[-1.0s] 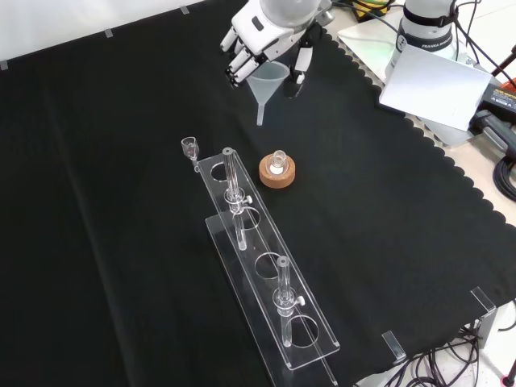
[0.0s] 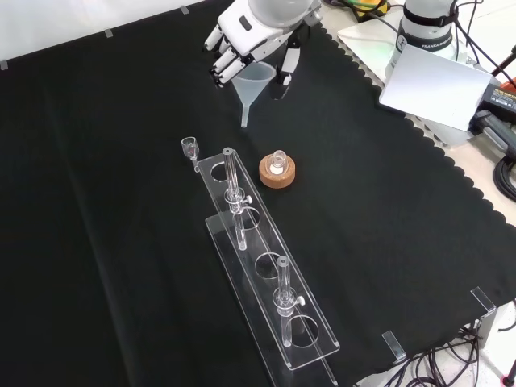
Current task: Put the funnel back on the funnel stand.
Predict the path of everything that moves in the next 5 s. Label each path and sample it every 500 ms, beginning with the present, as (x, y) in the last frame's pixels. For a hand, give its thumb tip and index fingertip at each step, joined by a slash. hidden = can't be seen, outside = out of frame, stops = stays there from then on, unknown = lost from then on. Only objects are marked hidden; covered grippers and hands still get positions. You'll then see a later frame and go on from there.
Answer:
translucent plastic funnel: (252, 88) (242, 99) (234, 105) (235, 116) (237, 124) (238, 133) (235, 141) (231, 149) (224, 158) (222, 162) (222, 162)
white five-fingered robot hand: (277, 94)/(223, 87) (267, 106)/(213, 99) (260, 111)/(204, 105) (261, 122)/(205, 119) (263, 130)/(208, 128) (263, 139)/(209, 138) (260, 146)/(207, 147) (254, 154)/(203, 156) (256, 156)/(191, 164) (260, 149)/(186, 156) (266, 138)/(186, 138)

